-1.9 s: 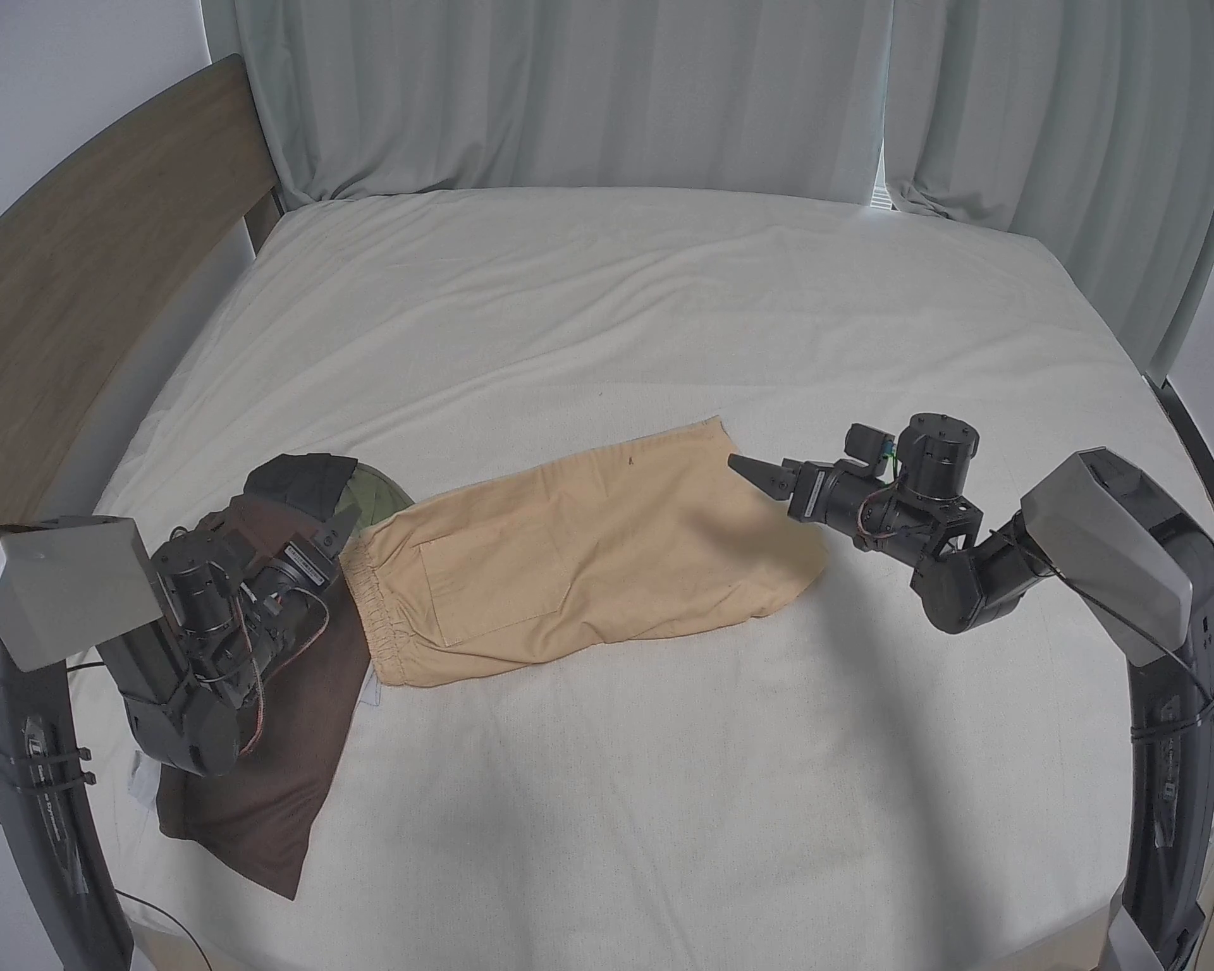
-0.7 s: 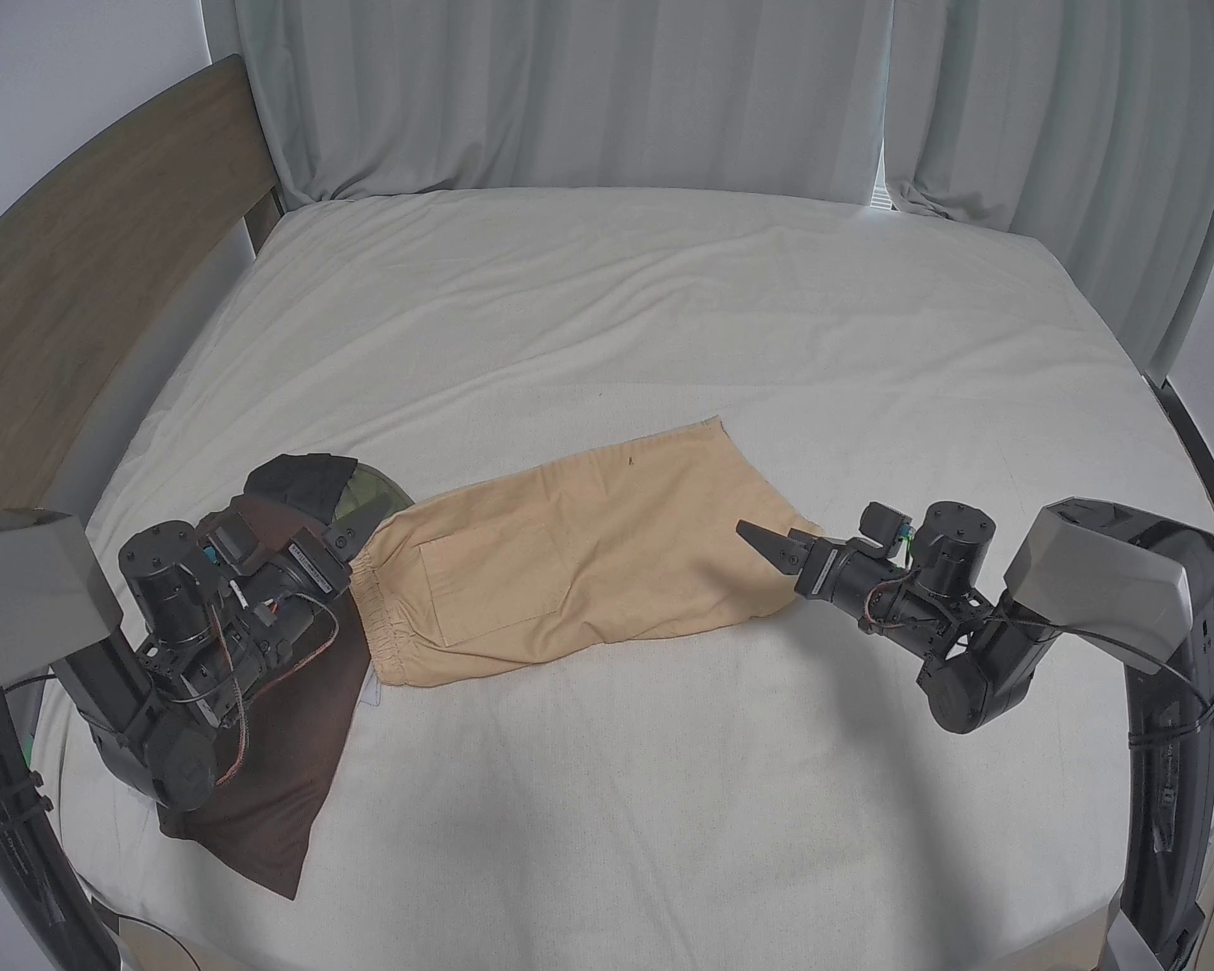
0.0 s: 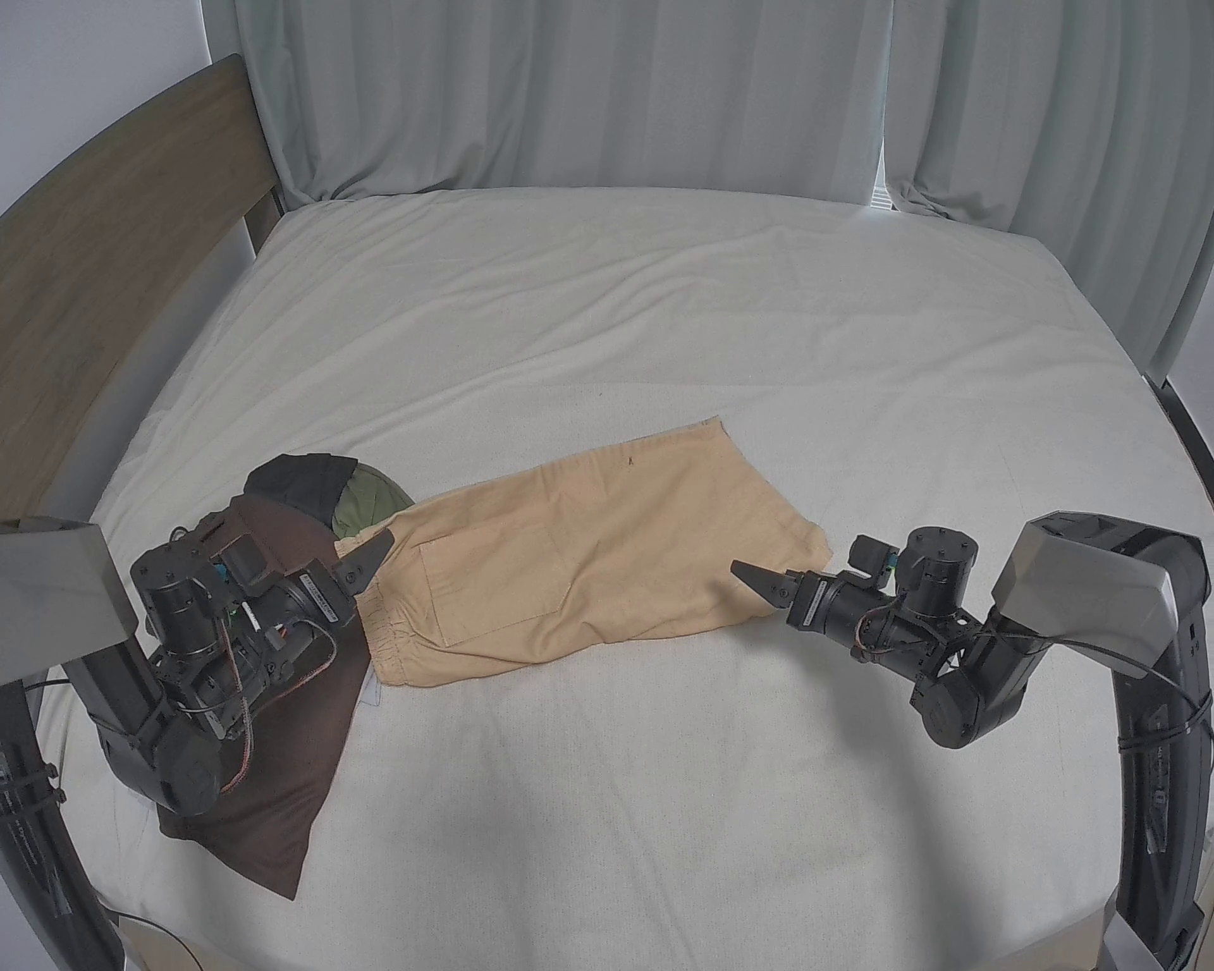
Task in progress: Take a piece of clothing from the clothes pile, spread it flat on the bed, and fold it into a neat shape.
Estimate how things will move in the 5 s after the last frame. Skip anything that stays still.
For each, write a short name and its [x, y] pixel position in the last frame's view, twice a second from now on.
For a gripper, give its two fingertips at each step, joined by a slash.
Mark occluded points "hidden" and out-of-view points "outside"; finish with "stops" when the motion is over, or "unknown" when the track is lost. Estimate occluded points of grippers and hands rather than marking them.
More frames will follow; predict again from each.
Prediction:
tan shorts: [582, 558] [582, 558] [582, 558] [582, 558] [582, 558] [582, 558] [587, 562] [614, 589] [650, 631] [685, 668] [687, 670]
robot's right gripper: [737, 562]/[788, 571] [728, 606]/[781, 613] [716, 606]/[769, 612] [685, 595]/[741, 605] [659, 577]/[709, 596] [681, 590]/[691, 594] [689, 599]/[692, 600] [719, 627]/[723, 628] [771, 694]/[775, 694] [803, 739]/[808, 739] [789, 750]/[817, 749]

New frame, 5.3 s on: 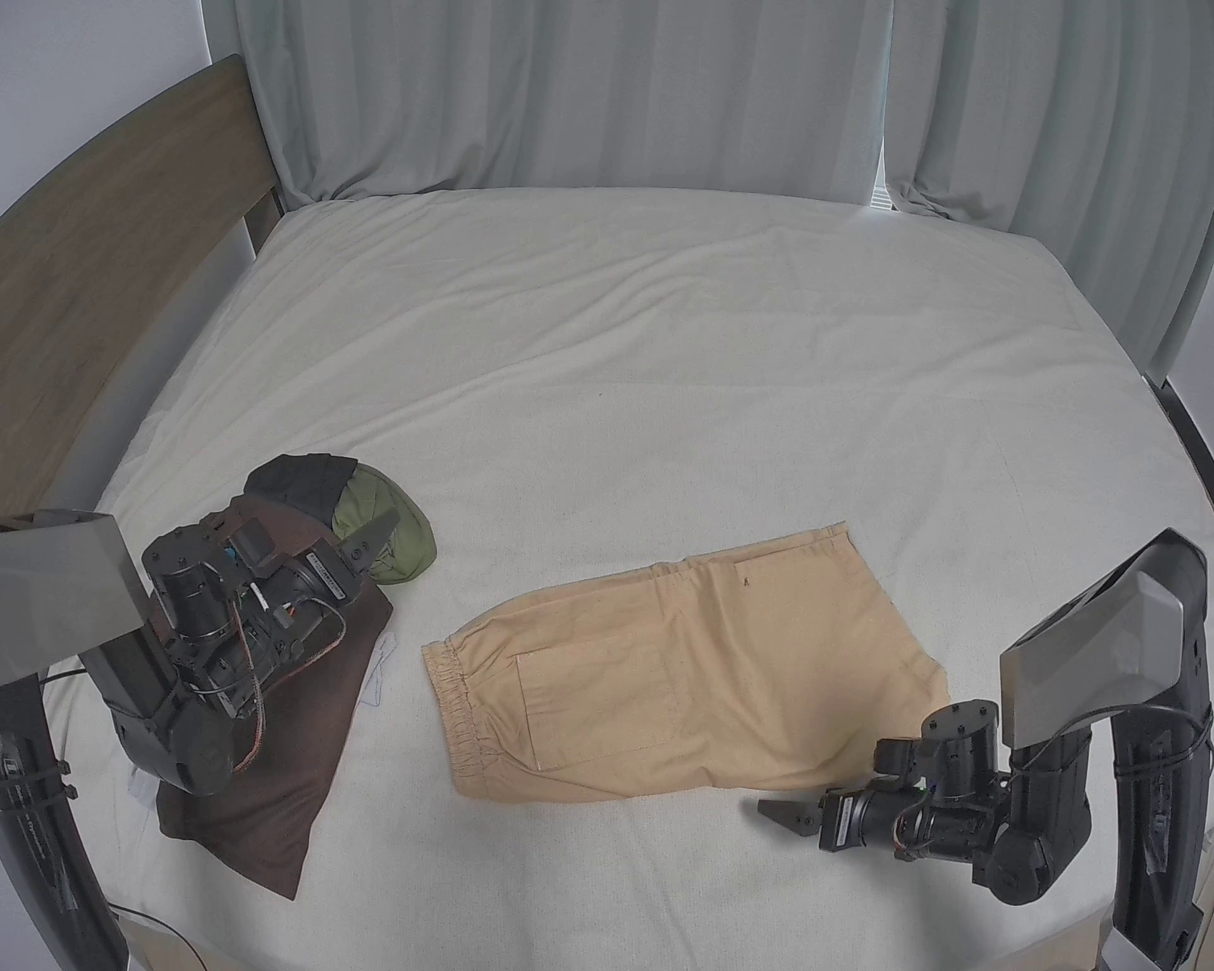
robot's left gripper: [338, 549]/[396, 517] [344, 548]/[399, 515] [344, 542]/[399, 510] [348, 546]/[409, 529] [363, 579]/[428, 572] [392, 645]/[456, 637] [402, 685]/[466, 677] [418, 729]/[482, 722] [444, 755]/[506, 740] [480, 749]/[534, 715] [494, 731]/[535, 699]
robot's right gripper: [761, 802]/[827, 792] [726, 834]/[792, 809] [710, 835]/[771, 788] [788, 695]/[835, 656] [834, 655]/[876, 619] [855, 638]/[895, 606] [854, 643]/[894, 610] [850, 648]/[892, 609] [846, 655]/[889, 616] [841, 662]/[884, 623] [841, 666]/[885, 627]

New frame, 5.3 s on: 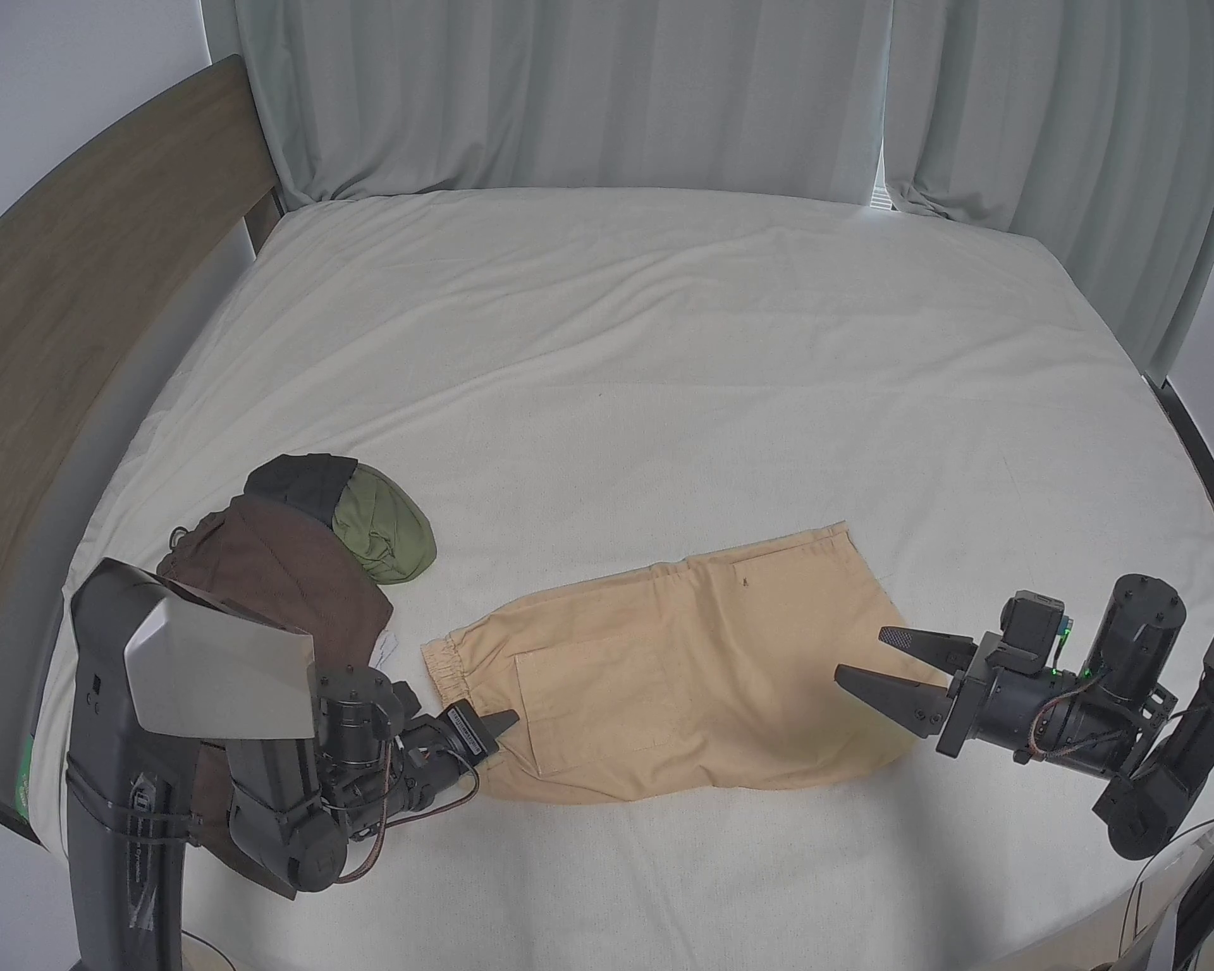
tan shorts: [689, 671] [687, 671] [681, 673] [654, 687] [617, 706] [596, 710] [580, 710] [565, 711] [584, 710] [605, 708] [624, 709]
robot's left gripper: [509, 723]/[516, 718] [506, 716]/[512, 711] [495, 719]/[502, 715] [467, 726]/[474, 722] [417, 734]/[424, 731] [364, 721]/[369, 718] [321, 705]/[326, 701] [365, 700]/[371, 697] [440, 685]/[447, 683] [491, 667]/[499, 665] [552, 676]/[561, 674]
robot's right gripper: [840, 669]/[883, 630] [838, 670]/[882, 633] [838, 669]/[882, 631] [830, 679]/[874, 639] [825, 687]/[870, 647] [820, 694]/[865, 652] [812, 701]/[857, 656] [815, 698]/[860, 655] [817, 695]/[862, 652] [819, 691]/[864, 648] [832, 669]/[877, 631]

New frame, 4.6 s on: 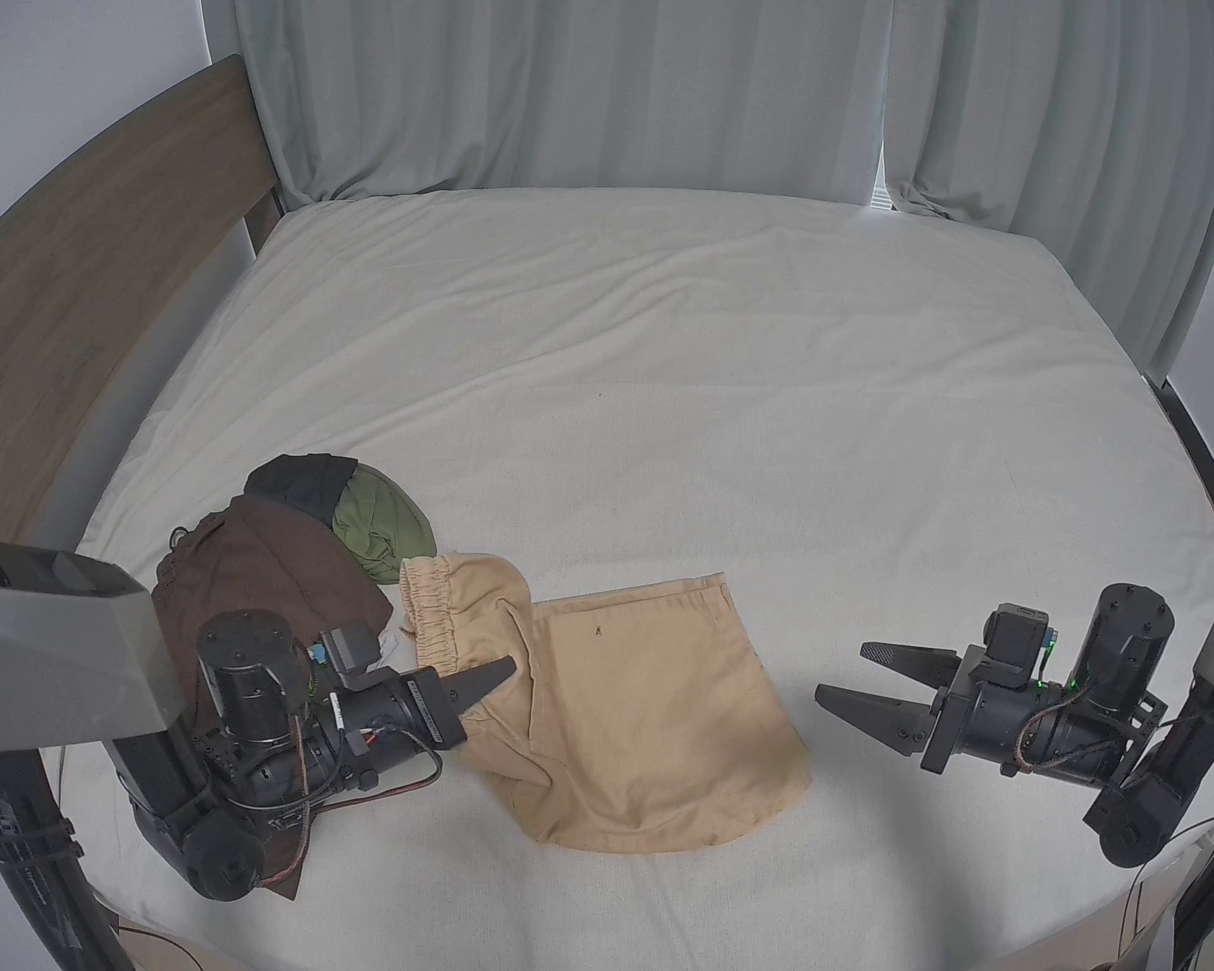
tan shorts: [609, 707] [628, 709] [637, 712] [645, 715] [652, 717] stops
robot's left gripper: [503, 668]/[510, 667] [563, 673]/[572, 671] [618, 679]/[627, 677] [642, 712]/[650, 710] [610, 711]/[679, 698] [544, 676]/[620, 684] [444, 644]/[522, 681] [366, 605]/[438, 662] [356, 614]/[423, 680] [346, 613]/[412, 679] [349, 620]/[415, 687]
robot's right gripper: [820, 689]/[864, 646] [836, 664]/[880, 627] [846, 646]/[890, 614] [851, 639]/[895, 609] [852, 639]/[895, 608] [848, 649]/[892, 617] [843, 672]/[888, 639] [829, 714]/[877, 677] [797, 761]/[850, 731] [772, 762]/[827, 746] [760, 762]/[815, 749]

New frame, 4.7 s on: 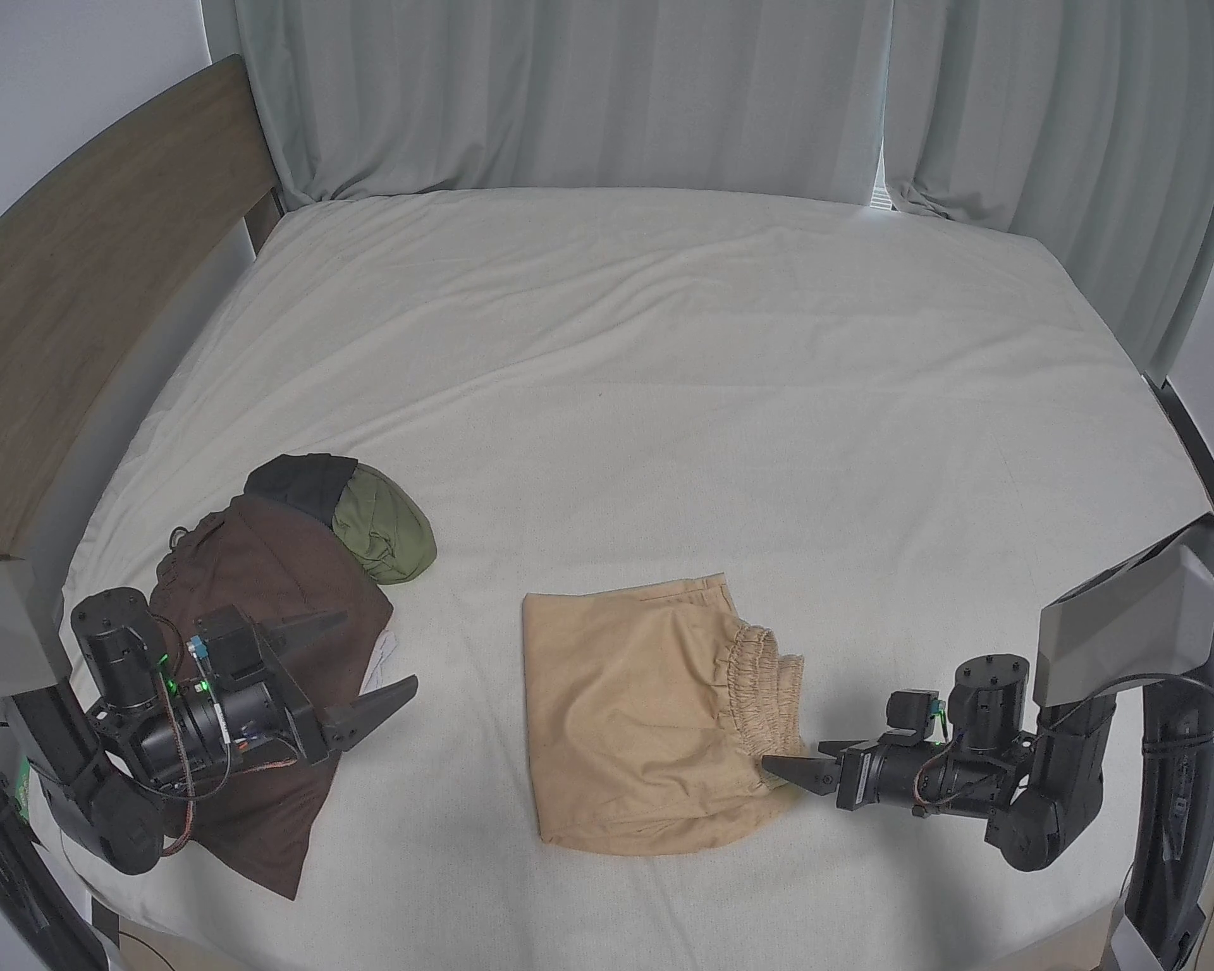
tan shorts: [656, 719] [656, 719] [656, 719] [656, 718] [654, 715] [654, 707] [654, 699] [652, 669] [643, 595] [643, 504] [646, 496]
robot's left gripper: [347, 617]/[413, 684] [349, 620]/[415, 687] [355, 628]/[421, 696] [355, 633]/[421, 701] stops
robot's right gripper: [765, 758]/[821, 744] [752, 763]/[807, 750] [709, 771]/[764, 763] [711, 770]/[757, 763] [729, 771]/[736, 770] [722, 747]/[730, 745] [713, 715]/[720, 712] [700, 646]/[707, 643] [690, 560]/[697, 557] [697, 441]/[703, 442] [693, 452]/[699, 453]

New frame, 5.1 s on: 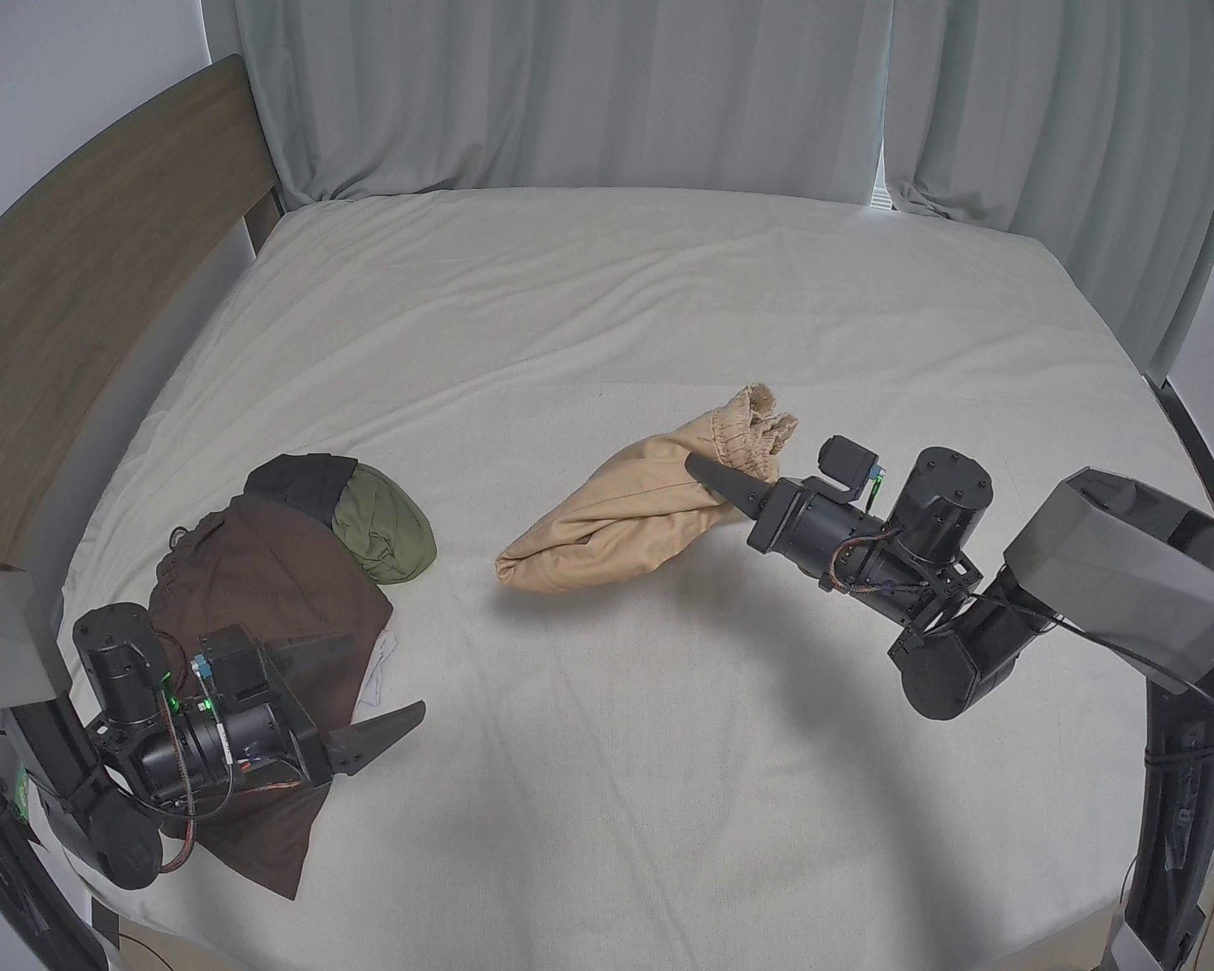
tan shorts: [647, 499] [649, 476] [649, 440] [658, 414] [668, 389] [662, 459] [661, 507] [666, 518] stops
robot's left gripper: [355, 640]/[421, 709] [357, 646]/[422, 716] [358, 648]/[423, 718] [359, 652]/[424, 722] [362, 660]/[426, 730] [364, 665]/[427, 734] [367, 672]/[430, 743] stops
robot's right gripper: [692, 457]/[697, 458] [692, 428]/[698, 429] [689, 378]/[694, 380] [688, 327]/[693, 330] [697, 346]/[703, 348] [700, 460]/[706, 462] [704, 546]/[710, 547] [698, 558]/[724, 563] [700, 617]/[746, 620] [642, 652]/[694, 638] [637, 490]/[679, 495]

